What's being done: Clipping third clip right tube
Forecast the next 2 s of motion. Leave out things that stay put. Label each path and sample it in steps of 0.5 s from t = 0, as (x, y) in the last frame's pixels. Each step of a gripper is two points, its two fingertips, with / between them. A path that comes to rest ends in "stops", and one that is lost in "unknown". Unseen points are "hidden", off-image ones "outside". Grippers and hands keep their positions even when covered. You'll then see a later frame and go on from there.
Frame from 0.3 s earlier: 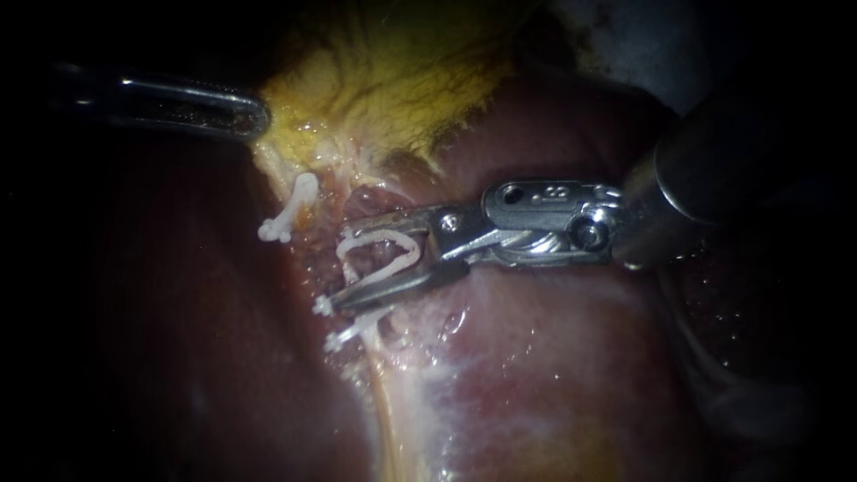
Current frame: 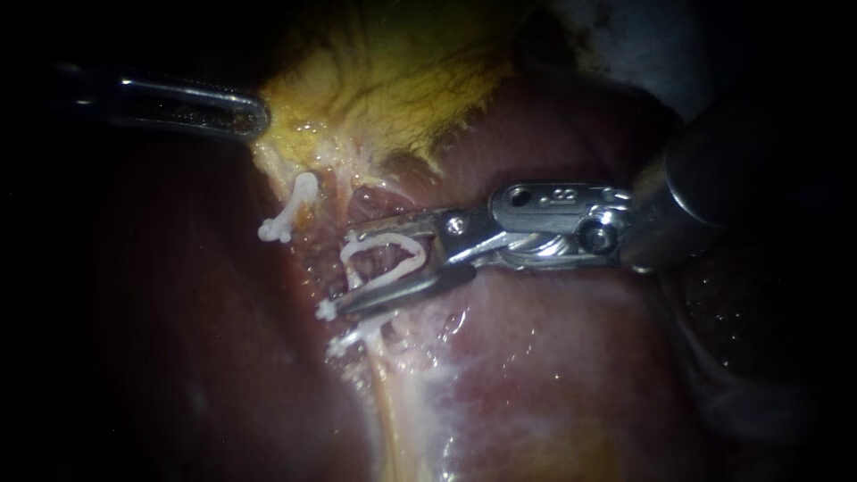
white surgical clip: (379, 273) (395, 261) (392, 248) (367, 242) (360, 244)
right gripper: (348, 236)/(327, 312) (360, 231)/(351, 298) (348, 227)/(348, 283) (315, 228)/(317, 271) (309, 230)/(309, 268)

